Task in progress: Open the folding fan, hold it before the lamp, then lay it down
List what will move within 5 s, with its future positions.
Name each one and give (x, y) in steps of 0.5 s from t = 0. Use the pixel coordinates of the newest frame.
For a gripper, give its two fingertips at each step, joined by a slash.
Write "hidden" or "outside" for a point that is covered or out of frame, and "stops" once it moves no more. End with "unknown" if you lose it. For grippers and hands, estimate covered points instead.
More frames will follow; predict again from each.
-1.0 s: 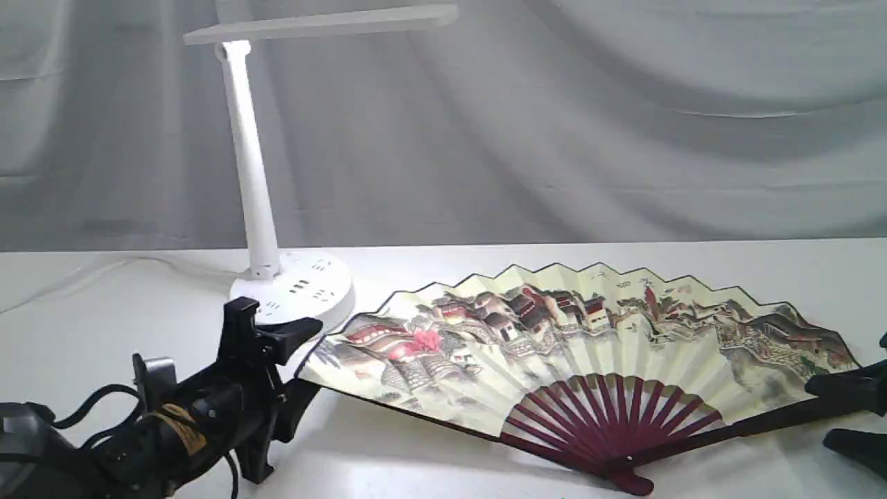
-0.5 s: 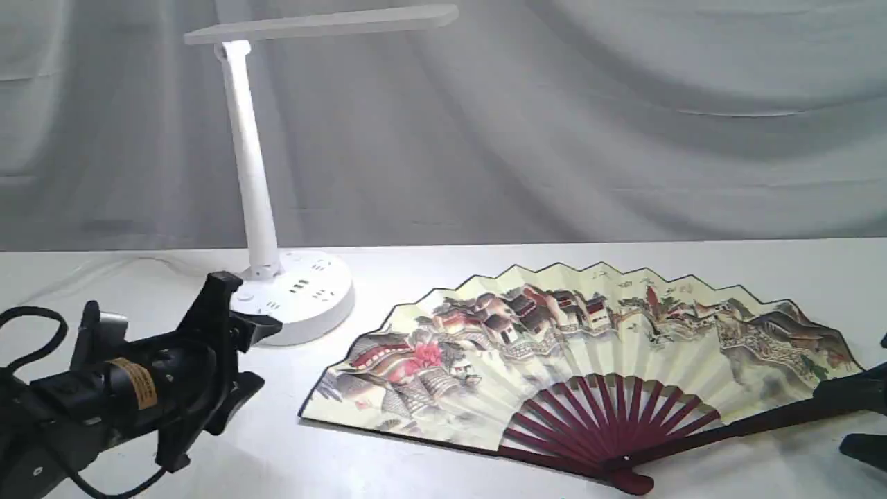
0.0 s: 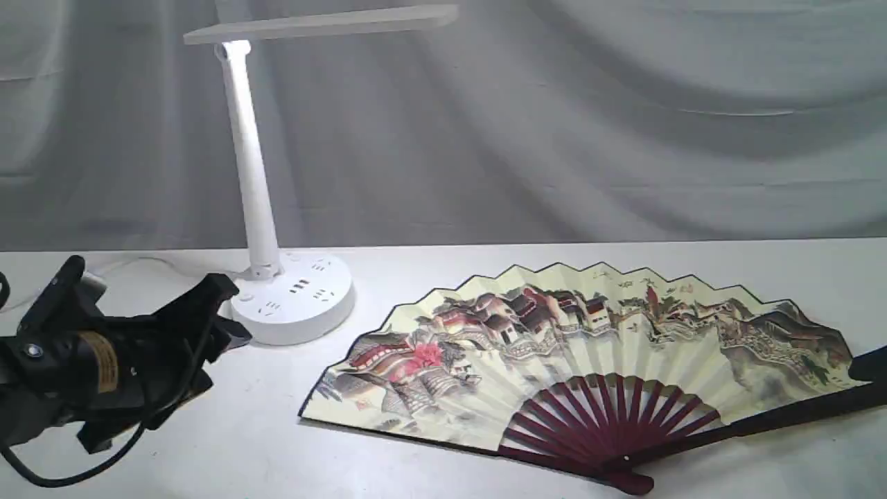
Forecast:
robot's left gripper: (211, 377)/(248, 332) (68, 358)/(134, 338) (98, 413)/(99, 413) (81, 420)/(81, 420) (21, 409)/(21, 409) (4, 418)/(4, 418) outside outside outside outside outside
robot's right gripper: (852, 369)/outside (845, 358)/outside (769, 412)/(811, 417) (846, 464)/(870, 464) (886, 394)/(886, 394) outside (886, 384)/(886, 384) (872, 392)/(872, 392) outside outside outside

